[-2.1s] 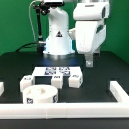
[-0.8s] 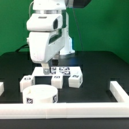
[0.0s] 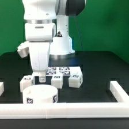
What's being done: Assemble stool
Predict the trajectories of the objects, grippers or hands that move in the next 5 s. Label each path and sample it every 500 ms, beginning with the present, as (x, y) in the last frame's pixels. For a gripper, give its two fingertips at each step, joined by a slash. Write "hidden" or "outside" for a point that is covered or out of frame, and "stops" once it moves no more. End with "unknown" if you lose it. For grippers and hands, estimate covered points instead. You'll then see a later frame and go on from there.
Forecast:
round white stool seat: (40, 96) (40, 96) (40, 95) (40, 95) (41, 96) (45, 96) (59, 96) (80, 99) (97, 99) (100, 99) (101, 98)
gripper: (42, 80)/(43, 72) (40, 89)/(42, 80) (41, 92)/(42, 83) (41, 91)/(42, 85) (41, 88)/(41, 88) (41, 88)/(41, 88) (59, 88)/(59, 88) (78, 91)/(78, 91) (96, 92)/(96, 91) (104, 91)/(104, 91) (103, 95)/(105, 88)

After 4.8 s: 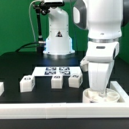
gripper: (103, 93)/(104, 90) (100, 91)/(103, 82) (85, 74)/(90, 67) (73, 68)/(80, 62) (69, 69)/(80, 63) (62, 72)/(79, 68) (63, 72)/(82, 70) (65, 71)/(84, 70) (61, 75)/(80, 75) (61, 74)/(80, 75) (62, 73)/(81, 73)

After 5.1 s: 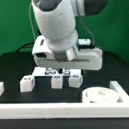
white tagged stool leg: (76, 80) (76, 80) (76, 80) (76, 80) (76, 80) (76, 80) (77, 80) (78, 77) (81, 60) (83, 62) (85, 64)
gripper: (62, 73)/(81, 74) (63, 74)/(82, 75) (65, 75)/(84, 76) (68, 77)/(86, 78) (68, 80)/(87, 81) (68, 81)/(86, 82) (72, 82)/(82, 83) (73, 79)/(83, 79) (76, 62)/(87, 62) (78, 65)/(88, 65) (78, 64)/(90, 63)

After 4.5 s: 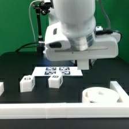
white tagged stool leg: (83, 62) (85, 64) (87, 66) (88, 67) (91, 67) (95, 67) (96, 67) (98, 73) (98, 76) (97, 80) (97, 83)
gripper: (78, 65)/(88, 65) (78, 64)/(90, 63) (81, 65)/(93, 64) (81, 64)/(94, 62) (84, 63)/(97, 62) (86, 62)/(100, 61) (89, 64)/(103, 62) (91, 68)/(105, 66) (91, 71)/(105, 70) (90, 75)/(104, 74) (90, 78)/(103, 77)

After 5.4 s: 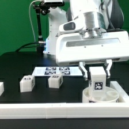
gripper: (91, 79)/(104, 78) (91, 79)/(105, 78) (85, 79)/(110, 77) (77, 64)/(103, 61) (77, 65)/(104, 63) (79, 67)/(104, 64) (84, 66)/(110, 65) (84, 68)/(109, 66) (80, 70)/(105, 68) (81, 69)/(107, 67) (86, 67)/(111, 68)

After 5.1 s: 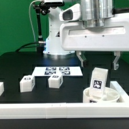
white tagged stool leg: (98, 84) (98, 84) (98, 84) (98, 84) (98, 84) (102, 85) (104, 85) (108, 85) (110, 85) (112, 86) (114, 86)
gripper: (87, 67)/(111, 68) (88, 72)/(111, 74) (85, 77)/(109, 79) (89, 78)/(104, 79) (91, 78)/(103, 79) (96, 78)/(103, 81) (99, 78)/(103, 81) (104, 77)/(104, 81) (110, 78)/(106, 82) (111, 75)/(106, 81) (113, 68)/(108, 75)

